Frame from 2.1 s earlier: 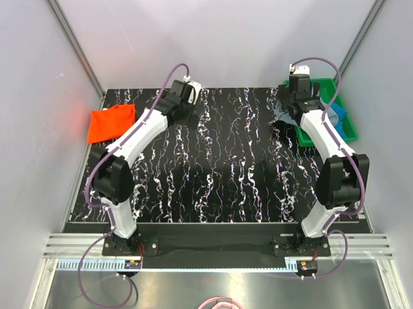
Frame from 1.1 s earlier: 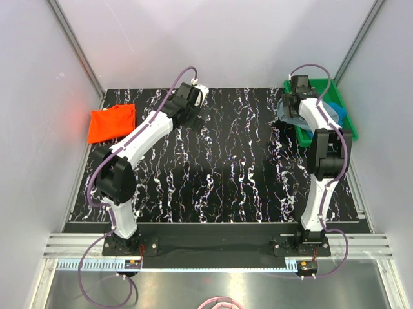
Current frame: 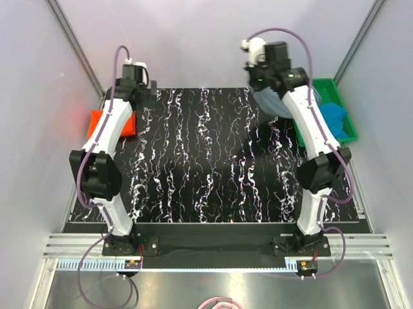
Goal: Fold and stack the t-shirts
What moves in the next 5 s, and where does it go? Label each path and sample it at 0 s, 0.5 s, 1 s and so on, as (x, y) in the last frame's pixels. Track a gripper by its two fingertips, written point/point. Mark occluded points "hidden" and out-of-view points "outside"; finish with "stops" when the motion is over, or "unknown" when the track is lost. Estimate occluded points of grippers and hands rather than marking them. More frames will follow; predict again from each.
grey-blue t-shirt: (284, 101) (204, 125) (207, 149) (223, 160) (223, 160) (223, 160) (223, 160) (223, 160) (223, 159) (224, 159) (229, 154)
robot's left gripper: (129, 104)/(151, 105) (118, 101)/(142, 100) (121, 104)/(145, 102) (144, 147)/(163, 147) (153, 151)/(171, 155) (157, 154)/(175, 161) (157, 151)/(175, 159) (156, 150)/(174, 158) (156, 149)/(175, 157) (155, 155)/(174, 162) (157, 159)/(174, 166)
robot's right gripper: (250, 83)/(250, 83) (213, 92)/(213, 92) (257, 114)/(264, 110) (249, 123)/(260, 115) (234, 155)/(241, 146) (244, 168)/(248, 160) (250, 173)/(254, 165) (247, 175)/(251, 168) (246, 167)/(246, 166) (242, 143)/(242, 143) (238, 113)/(238, 113)

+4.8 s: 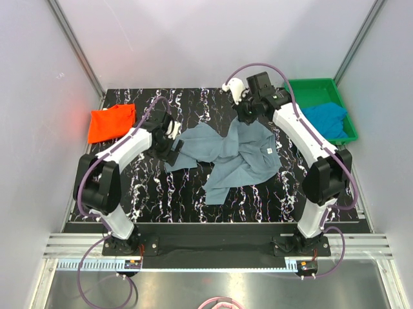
grey-blue t-shirt: (227, 156) (232, 149) (239, 137) (239, 137) (239, 137) (239, 137) (239, 136) (237, 133) (234, 128) (229, 136) (229, 153)
robot's left gripper: (155, 158)/(173, 165) (160, 154)/(178, 161) (164, 151)/(182, 160) (187, 144)/(199, 155) (190, 154)/(200, 164) (194, 158)/(197, 161) (193, 157)/(193, 157) (148, 99)/(148, 99) (121, 77)/(121, 77) (61, 83)/(61, 83) (38, 85)/(38, 85)
robot's right gripper: (240, 120)/(240, 120) (243, 92)/(243, 92) (259, 67)/(259, 67) (260, 68)/(260, 68) (262, 68)/(262, 68) (264, 69)/(264, 69) (264, 69)/(264, 69) (274, 79)/(274, 79) (313, 53)/(313, 53) (360, 99)/(360, 99) outside

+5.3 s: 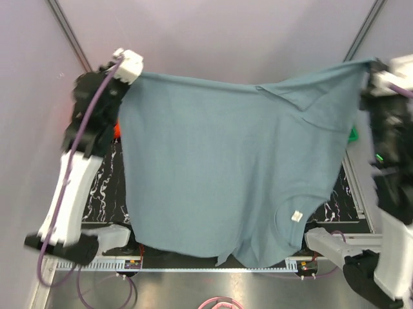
grey-blue t-shirt: (229, 164) (212, 163) (211, 157) (213, 151) (215, 146) (214, 146) (212, 147) (210, 152) (210, 157) (210, 160) (210, 161)
robot's left gripper: (110, 73)/(110, 73) (139, 98)/(139, 98) (144, 98)/(144, 98) (145, 97)/(145, 97) (143, 99)/(143, 99) (139, 98)/(139, 98) (136, 98)/(136, 98) (133, 100)/(133, 100) (133, 104)/(133, 104) (139, 116)/(139, 116) (139, 121)/(139, 121)
robot's right gripper: (374, 56)/(374, 56) (293, 99)/(293, 99) (287, 91)/(287, 91) (283, 89)/(283, 89) (282, 74)/(282, 74) (278, 74)/(278, 74) (276, 77)/(276, 77) (271, 99)/(271, 99) (271, 108)/(271, 108) (271, 122)/(271, 122) (271, 126)/(271, 126)

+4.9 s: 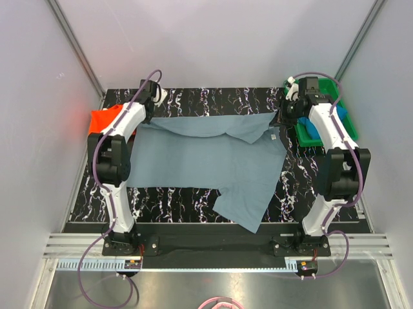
robot's left gripper: (140, 120)/(140, 120) (139, 127)/(139, 127) (139, 132)/(139, 132) (139, 135)/(139, 135) (132, 132)/(145, 138) (140, 112)/(157, 118) (161, 126)/(175, 129) (162, 130)/(176, 133) stops
robot's right gripper: (271, 125)/(271, 125) (271, 134)/(271, 134) (272, 142)/(272, 142) (273, 142)/(273, 142) (271, 141)/(275, 142) (270, 130)/(280, 130) (242, 143)/(248, 142) (237, 150)/(240, 148) (241, 152)/(244, 150) (242, 145)/(246, 142) (245, 150)/(248, 147)

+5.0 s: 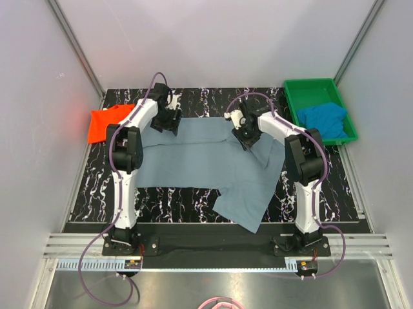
grey-blue t-shirt: (210, 161) (210, 161) (210, 161) (210, 161) (210, 161) (210, 161) (210, 161) (211, 160) (215, 157) (216, 153) (218, 149)
robot's left gripper: (162, 132)/(176, 134) (162, 132)/(176, 134) (162, 132)/(176, 134) (162, 132)/(176, 134) (162, 132)/(176, 134) (161, 131)/(176, 134) (154, 135)/(170, 138) (149, 127)/(165, 132) (149, 125)/(164, 130) (150, 121)/(166, 125) (149, 115)/(167, 121)
robot's right gripper: (245, 150)/(248, 147) (248, 151)/(249, 150) (248, 146)/(248, 146) (237, 148)/(237, 148) (223, 157)/(227, 153) (256, 138)/(263, 137) (255, 135)/(261, 136) (260, 135)/(267, 137) (263, 132)/(270, 134) (263, 130)/(271, 132) (264, 126)/(274, 128)

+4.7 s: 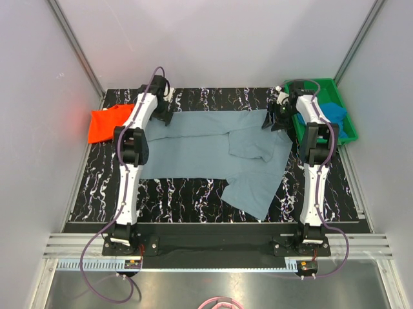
robot's left gripper: (151, 120)/(166, 125) (149, 110)/(167, 115) (148, 128)/(169, 139) (144, 170)/(160, 181) (138, 164)/(153, 177) (137, 161)/(153, 173) (134, 157)/(151, 168) (132, 157)/(150, 167) (132, 162)/(150, 170) (133, 171)/(152, 174) (139, 172)/(144, 172)
robot's right gripper: (263, 129)/(271, 131) (268, 124)/(279, 125) (270, 151)/(279, 145) (264, 194)/(268, 186) (271, 215)/(271, 205) (268, 215)/(267, 205) (267, 222)/(266, 213) (263, 216)/(263, 211) (263, 207)/(263, 207) (263, 208)/(263, 202) (263, 211)/(263, 206)

